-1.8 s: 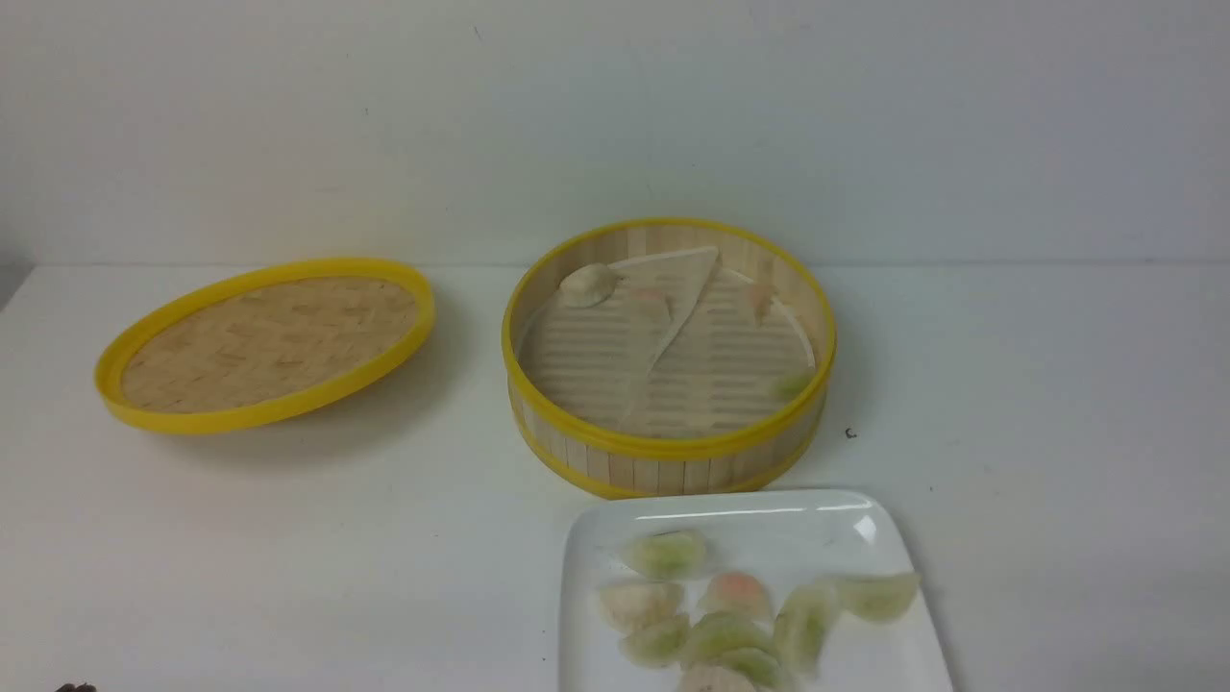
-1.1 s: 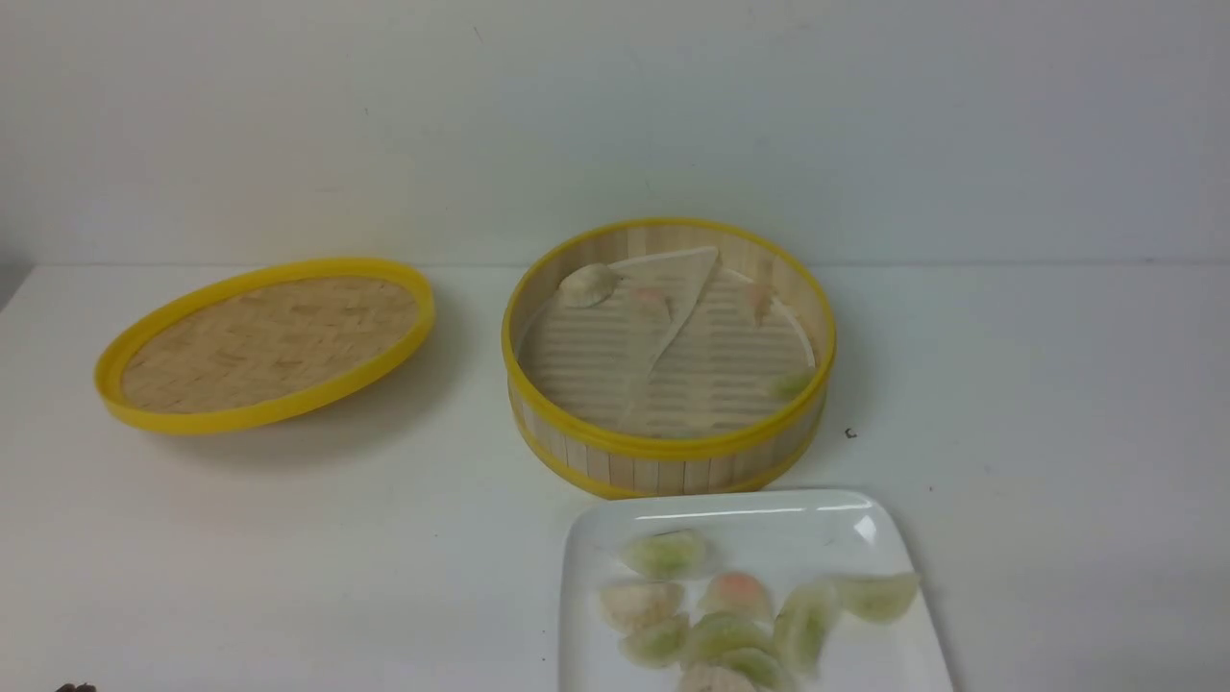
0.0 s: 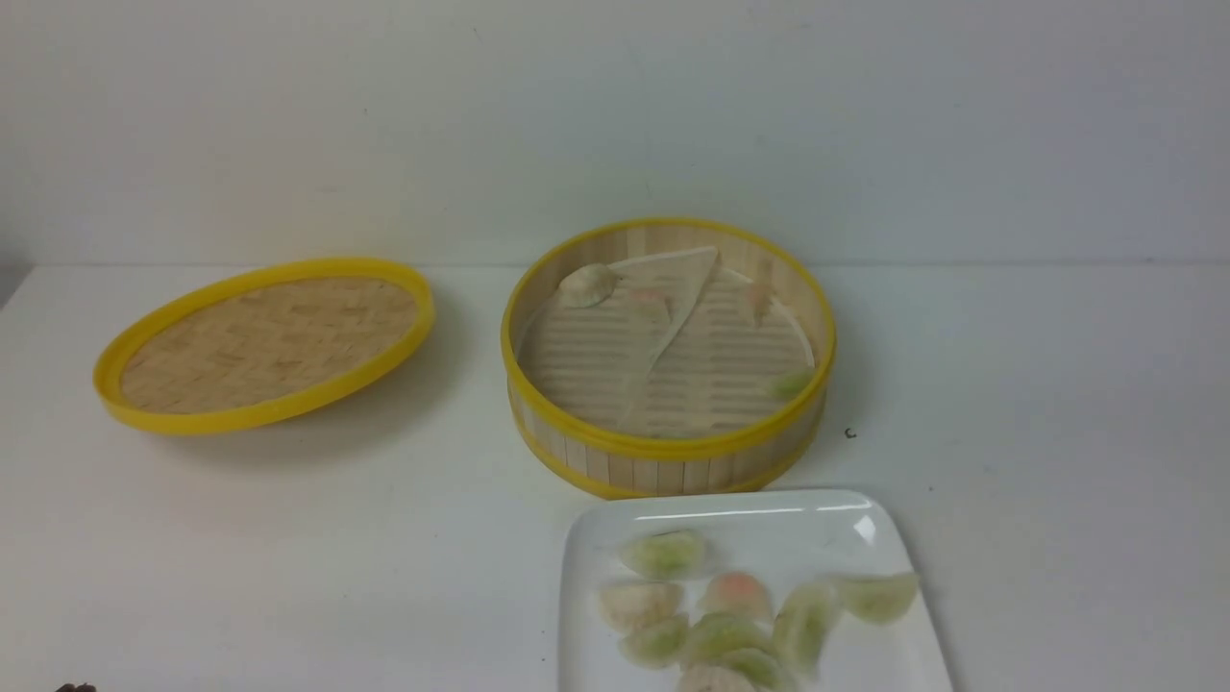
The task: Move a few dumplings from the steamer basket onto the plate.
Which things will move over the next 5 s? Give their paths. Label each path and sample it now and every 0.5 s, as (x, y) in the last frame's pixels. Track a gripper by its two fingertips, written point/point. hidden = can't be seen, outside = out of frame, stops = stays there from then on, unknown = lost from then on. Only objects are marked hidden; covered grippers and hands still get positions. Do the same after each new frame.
pale pink dumpling: (757, 298) (757, 298) (757, 298) (757, 298) hidden hidden hidden hidden (607, 682) stops
robot's right gripper: outside (1034, 268)/(1034, 268) (803, 243)/(822, 237) (718, 294)/(763, 273) (727, 308)/(772, 293) (746, 311)/(762, 306) (727, 262)/(745, 258) (689, 650)/(709, 634) (673, 371)/(741, 332) (708, 349)/(766, 319) (764, 388)/(813, 347)

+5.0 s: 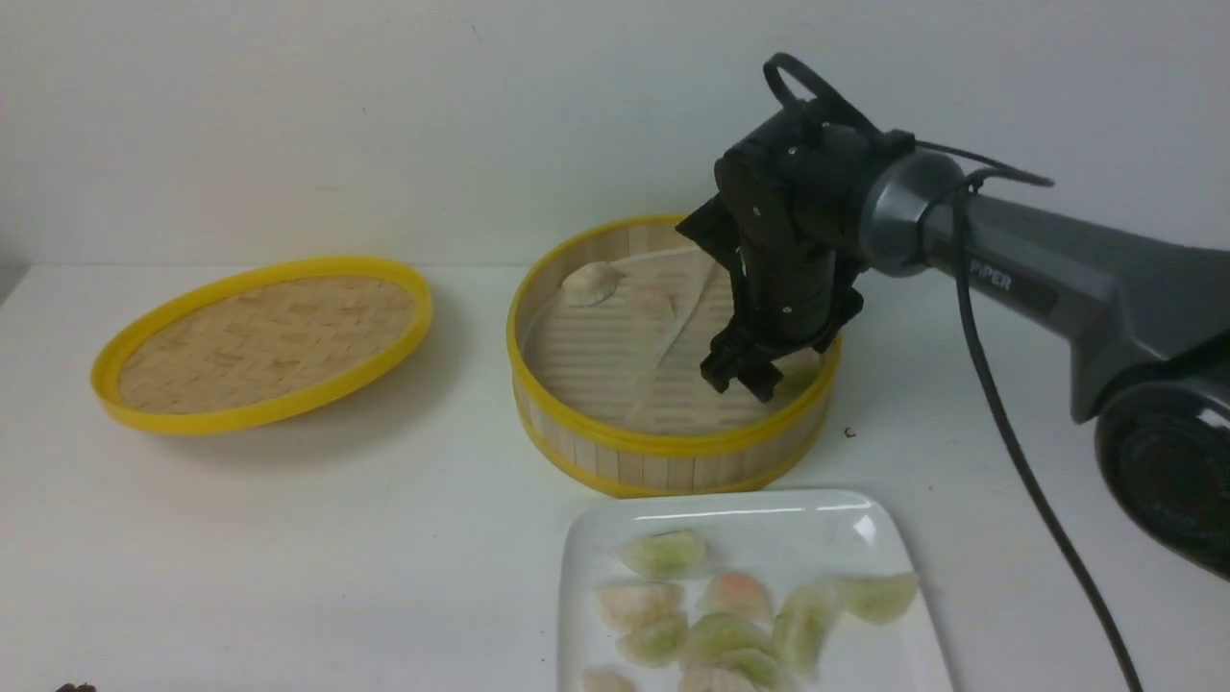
green dumpling: (792, 381) (773, 341) (759, 329) (766, 427) (773, 524) (776, 563) stops
robot's right gripper: (764, 388)/(813, 347) (767, 382)/(777, 374) (722, 344)/(736, 338) (732, 554)/(769, 533) (888, 276)/(890, 276) outside outside outside outside outside outside

